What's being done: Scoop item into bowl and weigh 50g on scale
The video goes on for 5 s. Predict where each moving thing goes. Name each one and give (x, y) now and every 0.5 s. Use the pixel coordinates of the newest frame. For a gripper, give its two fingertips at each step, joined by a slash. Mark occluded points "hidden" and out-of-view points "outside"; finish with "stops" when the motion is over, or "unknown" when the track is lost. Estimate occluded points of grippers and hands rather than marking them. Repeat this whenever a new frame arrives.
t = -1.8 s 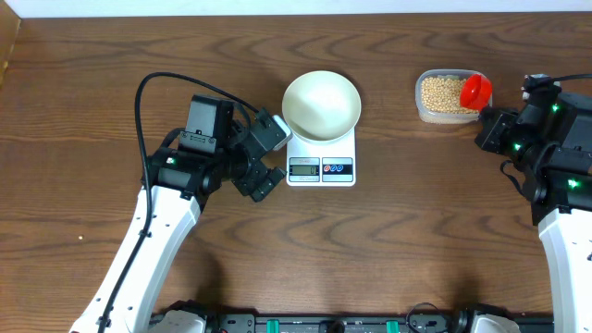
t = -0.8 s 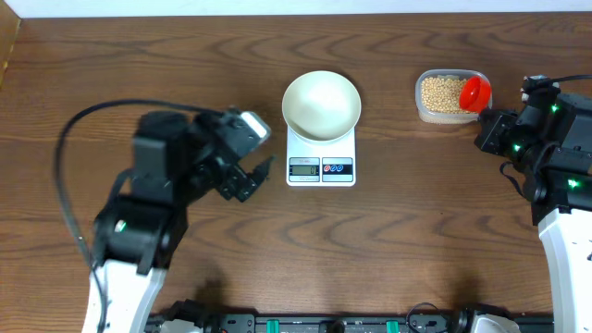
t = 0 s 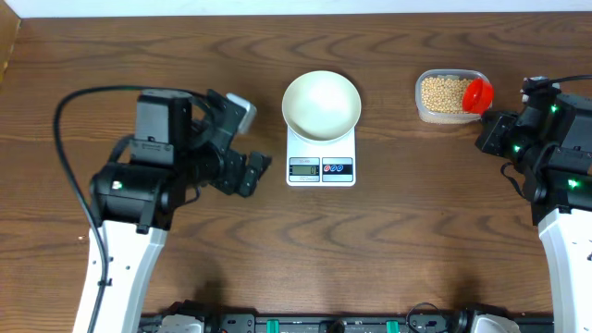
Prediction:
red measuring scoop: (479, 98) (479, 98) (479, 98) (479, 98) (479, 99) (481, 98) (484, 93) (487, 89) (479, 88) (458, 92) (454, 94)
robot's left gripper: (232, 139)/(270, 163) (252, 164)/(289, 190) (250, 169)/(287, 193) (254, 164)/(291, 189) stops
robot's right gripper: (485, 115)/(485, 115) (485, 115)/(485, 115) (485, 115)/(485, 115) (485, 116)/(485, 116) (485, 116)/(485, 116) (485, 117)/(485, 117) (498, 88)/(498, 88) (498, 93)/(498, 93) (485, 98)/(485, 98) (455, 102)/(455, 102) (450, 106)/(450, 106)

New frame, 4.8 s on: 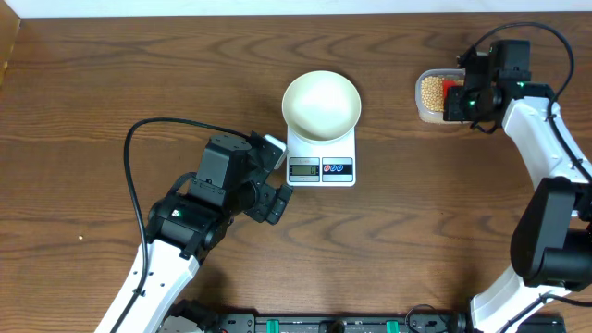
red measuring scoop: (452, 93) (456, 97) (465, 96) (473, 90) (471, 77) (418, 57) (351, 68) (326, 98) (332, 90) (328, 93) (326, 97)
robot's right gripper: (447, 105)/(447, 105) (462, 107)/(462, 107) (479, 105)/(479, 105) (493, 101)/(493, 101) (494, 92)/(494, 92) (443, 71)/(443, 71) (374, 78)/(374, 78) (344, 102)/(344, 102) (345, 98)/(345, 98) (337, 104)/(337, 104) (335, 104)/(335, 104)

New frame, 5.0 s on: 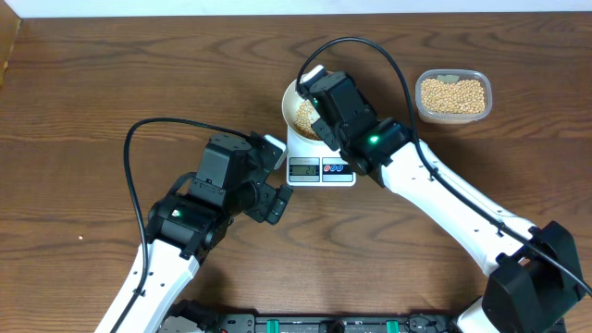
red measuring scoop: (326, 97) (355, 74) (438, 68) (474, 84) (468, 91) (462, 96) (463, 98) (469, 93) (482, 90) (481, 84) (442, 78)
robot's right gripper: (335, 104)/(335, 104) (362, 84)/(362, 84) (465, 93)/(465, 93) (483, 107)/(483, 107) (471, 105)/(471, 105) (450, 110)/(450, 110) (476, 107)/(476, 107) (484, 102)/(484, 102) (501, 101)/(501, 101) (505, 99)/(505, 99) (466, 91)/(466, 91)

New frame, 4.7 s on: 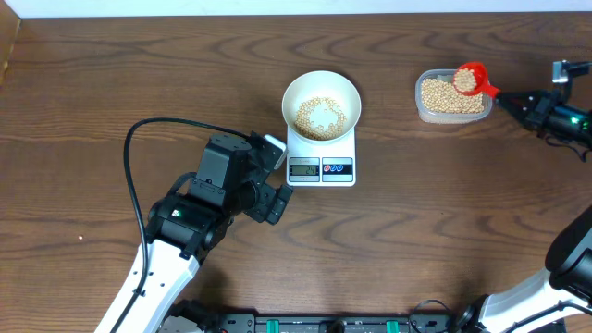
red measuring scoop: (475, 81) (419, 75) (365, 56) (331, 74) (331, 79) (330, 84) (336, 84) (341, 84) (343, 87) (338, 88) (331, 88)
robot's right gripper: (495, 96)/(495, 96) (441, 86)/(441, 86) (392, 67)/(392, 67) (361, 82)/(361, 82) (359, 96)/(359, 96) (352, 88)/(352, 88) (359, 90)/(359, 90) (359, 88)/(359, 88) (354, 94)/(354, 94) (355, 90)/(355, 90) (344, 96)/(344, 96)

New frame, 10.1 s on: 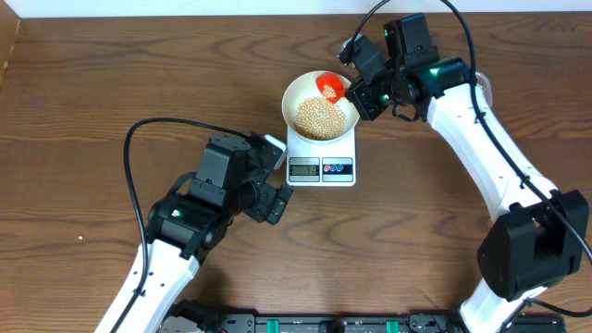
red measuring scoop: (332, 88) (332, 88) (332, 88) (332, 88) (332, 88) (333, 87) (334, 86) (335, 84) (352, 72) (432, 54) (470, 89)
robot's right gripper: (348, 94)/(348, 94) (348, 94)/(348, 94) (348, 94)/(348, 94) (348, 94)/(348, 94) (348, 94)/(348, 94) (348, 94)/(348, 94) (351, 92)/(351, 92) (351, 92)/(351, 92) (355, 79)/(355, 79) (465, 71)/(465, 71) (480, 93)/(480, 93)

